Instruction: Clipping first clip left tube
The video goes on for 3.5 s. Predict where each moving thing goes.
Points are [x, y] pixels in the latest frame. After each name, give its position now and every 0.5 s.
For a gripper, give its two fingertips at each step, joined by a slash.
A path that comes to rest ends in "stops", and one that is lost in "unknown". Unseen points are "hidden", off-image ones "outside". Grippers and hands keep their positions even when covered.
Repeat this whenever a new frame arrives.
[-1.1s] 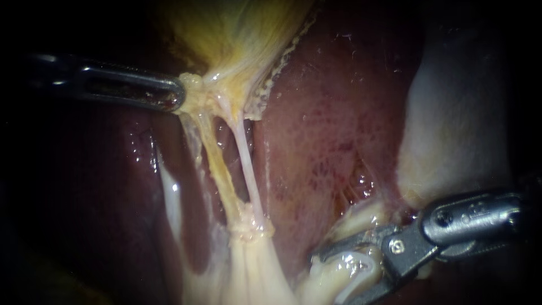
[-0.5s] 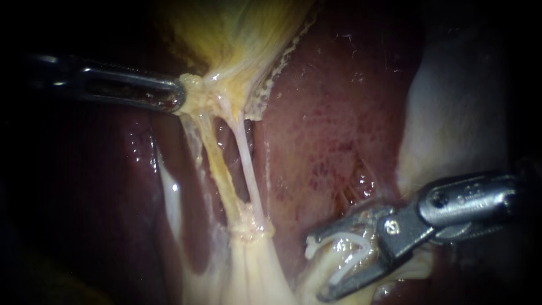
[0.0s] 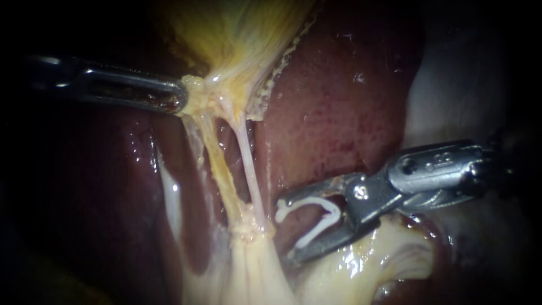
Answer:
white surgical clip: [310, 219] [287, 201] [269, 188] [259, 180] [247, 191] [233, 207] [220, 223] [213, 231]
yellowish tissue tube: [218, 168] [219, 169] [219, 169] [219, 169] [216, 170] [214, 172] [211, 173] [210, 177]
right gripper: [279, 201]/[290, 258] [258, 184]/[265, 240] [242, 170]/[244, 225] [234, 163]/[232, 213] [221, 175]/[218, 223] [206, 192]/[205, 239] [192, 209]/[191, 254] [182, 229]/[182, 248]

